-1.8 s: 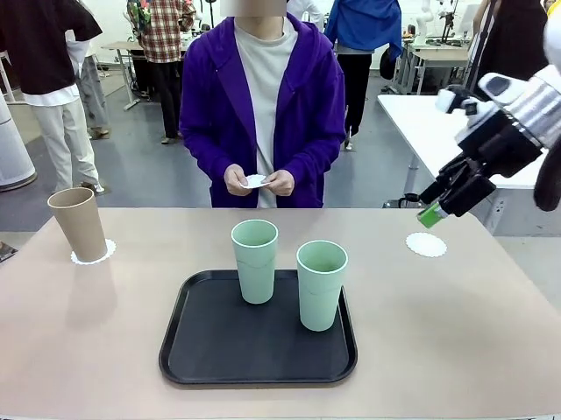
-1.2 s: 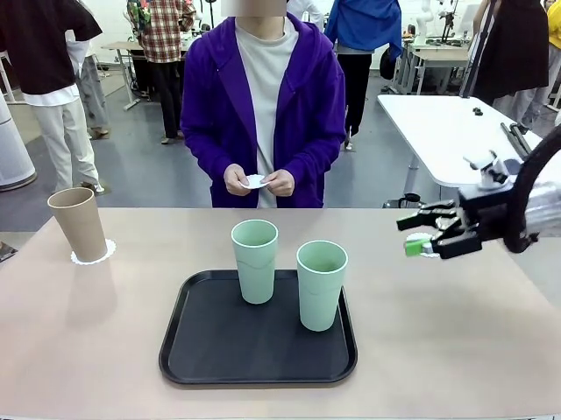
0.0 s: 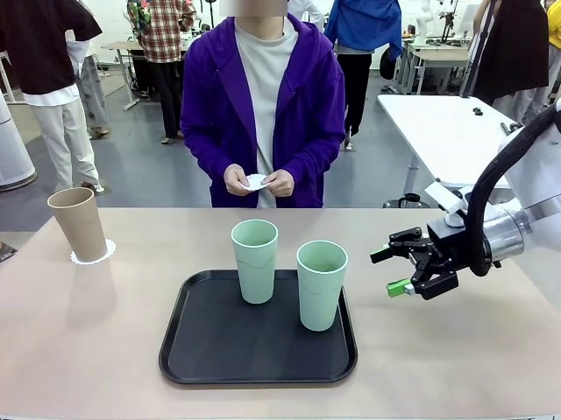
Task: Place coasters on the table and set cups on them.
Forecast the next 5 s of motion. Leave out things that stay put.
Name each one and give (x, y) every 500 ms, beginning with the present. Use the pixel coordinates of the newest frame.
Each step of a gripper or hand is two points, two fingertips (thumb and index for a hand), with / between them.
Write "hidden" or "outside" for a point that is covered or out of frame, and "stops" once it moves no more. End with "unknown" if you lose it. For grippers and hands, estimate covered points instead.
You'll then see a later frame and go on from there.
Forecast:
light green cup: (320, 284) (320, 284) (320, 284) (320, 284) (320, 284) (319, 285) (317, 285) (315, 287) (314, 289) (341, 239) (370, 195)
robot's right gripper: (372, 260)/(387, 291) (359, 267)/(371, 296) (345, 269)/(357, 296) (336, 274)/(349, 301) (326, 276)/(340, 303) (316, 278)/(333, 304) (307, 282)/(325, 308) (299, 291)/(318, 317) (297, 295)/(316, 318) (317, 251)/(325, 273) (371, 182)/(377, 197)

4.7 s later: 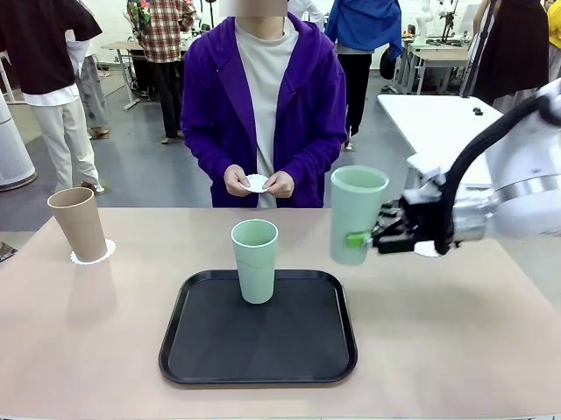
light green cup: (355, 213) (380, 182) (406, 151) (432, 146) (458, 140) (474, 137) (475, 137) (453, 172) (449, 191) (443, 204) (439, 211)
robot's right gripper: (341, 218)/(347, 237) (382, 168)/(389, 181) (385, 164)/(392, 178) (424, 156)/(426, 163) (464, 147)/(461, 150) (463, 147)/(460, 150) (463, 148)/(460, 151) (439, 176)/(442, 189) (434, 195)/(439, 210) (428, 208)/(433, 223) (426, 216)/(431, 230)

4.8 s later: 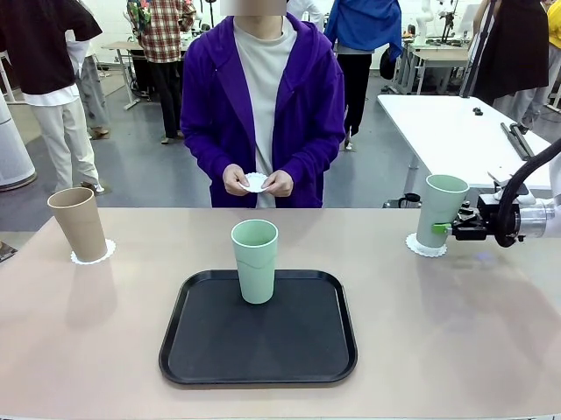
robot's right gripper: (426, 214)/(432, 228) (425, 219)/(430, 232) (424, 219)/(429, 233) (423, 218)/(429, 234) (425, 218)/(431, 234) (431, 224)/(436, 240) (444, 228)/(447, 243) (495, 213)/(486, 220) (515, 202)/(490, 203) (511, 194)/(477, 197) (510, 196)/(476, 200)

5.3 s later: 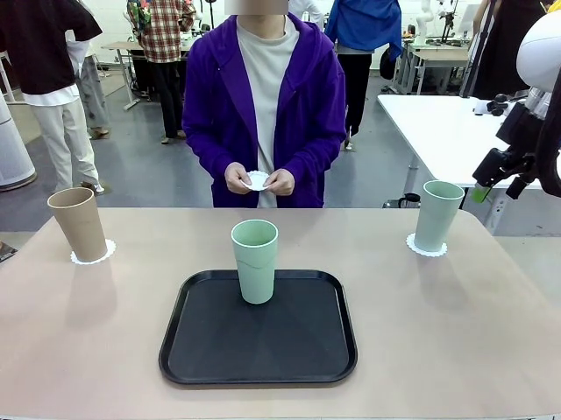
white scalloped coaster: (257, 180) (257, 179) (258, 177) (258, 177) (259, 177) (258, 176) (258, 175) (247, 187) (244, 234) (239, 246) (237, 247)
hand on the left: (251, 184)/(252, 190) (251, 182)/(253, 188) (251, 181)/(253, 187) (252, 179)/(253, 186) (252, 180)/(254, 186) (251, 178)/(254, 184) (250, 177)/(254, 182) (237, 186)/(241, 192) (227, 233)/(232, 237) (231, 227)/(237, 228) (257, 187)/(265, 195)
hand on the right: (264, 185)/(265, 189) (264, 183)/(265, 188) (265, 182)/(266, 186) (265, 180)/(266, 185) (264, 178)/(265, 184) (263, 173)/(262, 183) (261, 168)/(259, 182) (256, 161)/(251, 186) (254, 158)/(246, 182) (249, 159)/(244, 180) (240, 164)/(242, 177)
robot's right gripper: (510, 196)/(476, 199) (510, 196)/(476, 199) (501, 208)/(474, 195) (520, 217)/(524, 178) (519, 244)/(536, 207) (524, 248)/(541, 211) stops

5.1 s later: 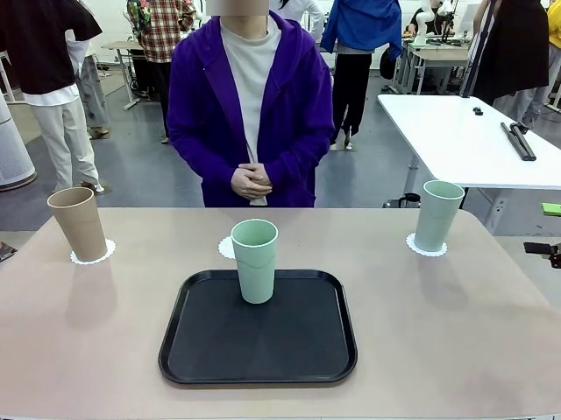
hand on the left: (262, 178)/(271, 188) (258, 178)/(268, 189) (257, 180)/(266, 191) (267, 181)/(275, 193) (271, 183)/(278, 197) (273, 185)/(278, 202) (275, 190)/(273, 204) (276, 199)/(268, 207) stops
hand on the right: (238, 165)/(242, 176) (235, 167)/(239, 176) (234, 169)/(238, 177) (246, 170)/(249, 178) (252, 172)/(255, 185) (257, 174)/(259, 192) (258, 182)/(263, 199) (260, 192)/(266, 206) stops
robot's right gripper: (525, 247)/(541, 211) (525, 247)/(541, 211) (525, 247)/(541, 211) (525, 247)/(541, 211) (521, 195)/(532, 164) (427, 140)/(416, 139) (360, 199)/(351, 225) (332, 240)/(325, 265) (331, 237)/(323, 262) (321, 225)/(316, 250) (317, 217)/(312, 242)

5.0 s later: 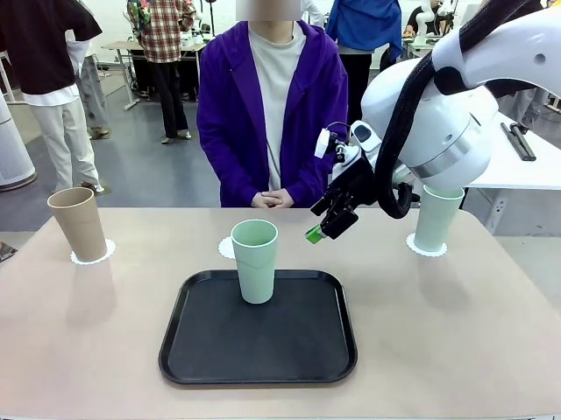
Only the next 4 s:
robot's right gripper: (317, 217)/(312, 242) (317, 217)/(312, 242) (315, 215)/(310, 240) (314, 216)/(310, 241) (303, 213)/(301, 239) (296, 230)/(293, 256) (296, 230)/(294, 255) (294, 234)/(293, 257) (290, 251)/(290, 273)

